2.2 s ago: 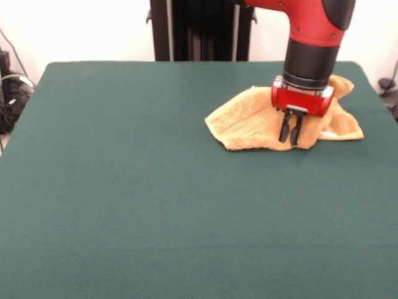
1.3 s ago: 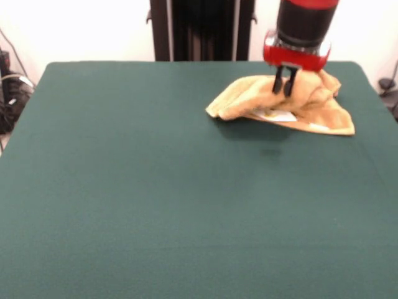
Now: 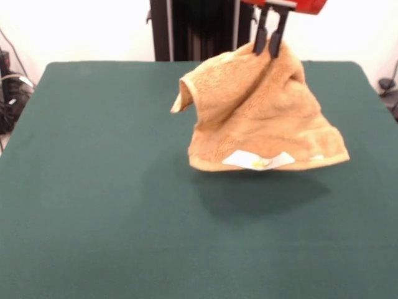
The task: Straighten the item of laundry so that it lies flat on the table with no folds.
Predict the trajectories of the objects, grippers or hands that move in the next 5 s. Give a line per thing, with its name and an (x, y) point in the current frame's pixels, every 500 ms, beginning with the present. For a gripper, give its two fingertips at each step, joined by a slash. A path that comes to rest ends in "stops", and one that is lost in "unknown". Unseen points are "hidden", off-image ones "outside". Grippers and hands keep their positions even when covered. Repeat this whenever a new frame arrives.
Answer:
orange towel: (259, 113) (232, 159) (229, 168) (229, 168) (229, 168) (229, 169) (228, 174) (228, 174) (230, 179) (233, 184) (244, 194)
gripper: (268, 53)/(268, 53) (256, 75)/(229, 68) (251, 87)/(221, 79) (260, 104)/(227, 96) (261, 133)/(232, 127) (252, 162)/(228, 156) (250, 185)/(227, 179) (250, 185)/(227, 179) (251, 188)/(228, 184) (262, 196)/(238, 192) (281, 205)/(256, 202)

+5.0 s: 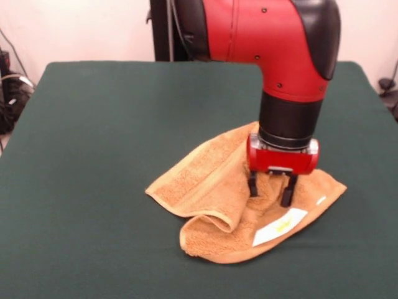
orange towel: (244, 194) (255, 201) stops
gripper: (281, 205)/(256, 202) (295, 214)/(269, 211) (297, 210)/(271, 207) (304, 162)/(276, 159) (262, 145)/(232, 139) (207, 169)/(178, 163) (208, 183)/(182, 178) (221, 195)/(197, 191) (219, 197)/(194, 194) (207, 199)/(203, 198) (205, 199)/(205, 199)

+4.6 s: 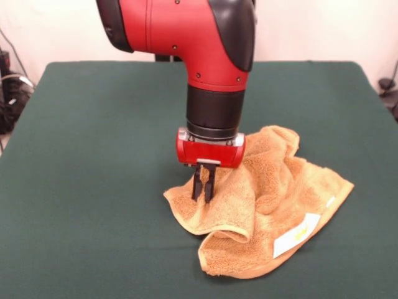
orange towel: (257, 202) (257, 199) (239, 187) (193, 162) (177, 152) stops
gripper: (205, 199)/(205, 199) (205, 199)/(205, 199) (195, 161)/(195, 161) (139, 110)/(139, 110) (122, 107)/(122, 107) (148, 107)/(130, 101) (170, 100)/(151, 95) (202, 89)/(182, 84) (248, 84)/(226, 80) (276, 117)/(253, 113) (275, 161)/(253, 157)

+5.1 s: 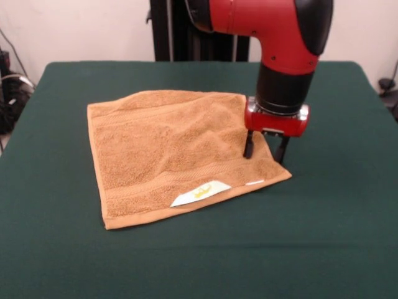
gripper: (275, 161)/(253, 157) (275, 163)/(253, 158) (275, 164)/(253, 159) (275, 164)/(253, 159) (273, 164)/(262, 161) (269, 164)/(269, 164) stops

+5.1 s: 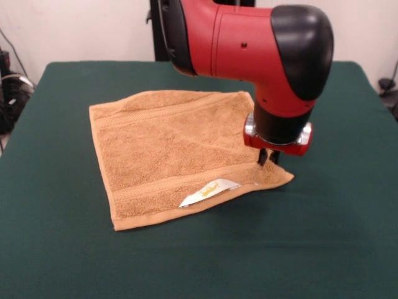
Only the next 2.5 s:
orange towel: (182, 153) (181, 165) (178, 182) (177, 194) (178, 201) (178, 201)
gripper: (269, 164)/(269, 164) (266, 176)/(266, 176) (255, 215)/(255, 215) (251, 231)/(251, 231) (268, 237)/(238, 230) (285, 250)/(252, 244)

